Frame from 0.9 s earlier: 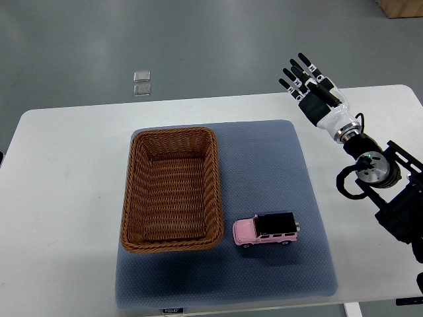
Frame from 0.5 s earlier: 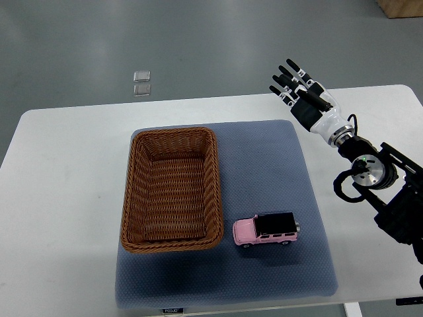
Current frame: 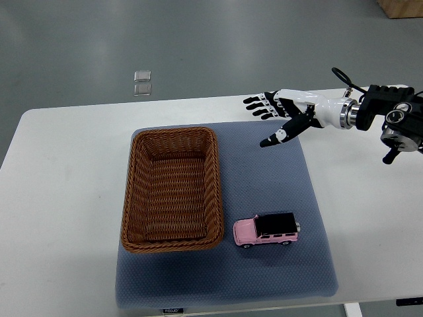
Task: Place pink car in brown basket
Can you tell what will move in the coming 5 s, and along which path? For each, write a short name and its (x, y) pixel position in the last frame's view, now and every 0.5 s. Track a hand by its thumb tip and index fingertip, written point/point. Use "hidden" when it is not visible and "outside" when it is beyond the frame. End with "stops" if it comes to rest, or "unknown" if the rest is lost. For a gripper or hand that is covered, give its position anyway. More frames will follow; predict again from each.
pink toy car with black roof: (266, 230) (266, 230) (266, 230) (266, 230) (266, 229) (265, 228) (269, 213) (260, 191) (228, 171) (197, 152) (184, 172)
black and white robot hand: (261, 145)/(244, 101) (296, 187)/(264, 143) (307, 219)/(272, 174) (298, 238)/(266, 192) (290, 241)/(263, 201) (284, 237)/(265, 206) (285, 219)/(269, 193) (275, 195)/(260, 170) (243, 175)/(229, 149) (212, 156)/(199, 129) (197, 175)/(184, 150)

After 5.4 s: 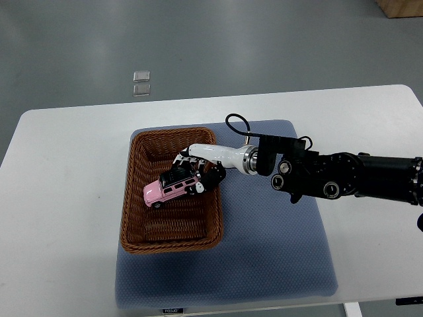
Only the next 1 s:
black and white robot hand: (186, 190)/(172, 166) (191, 186)/(167, 146) (223, 68)/(235, 30)

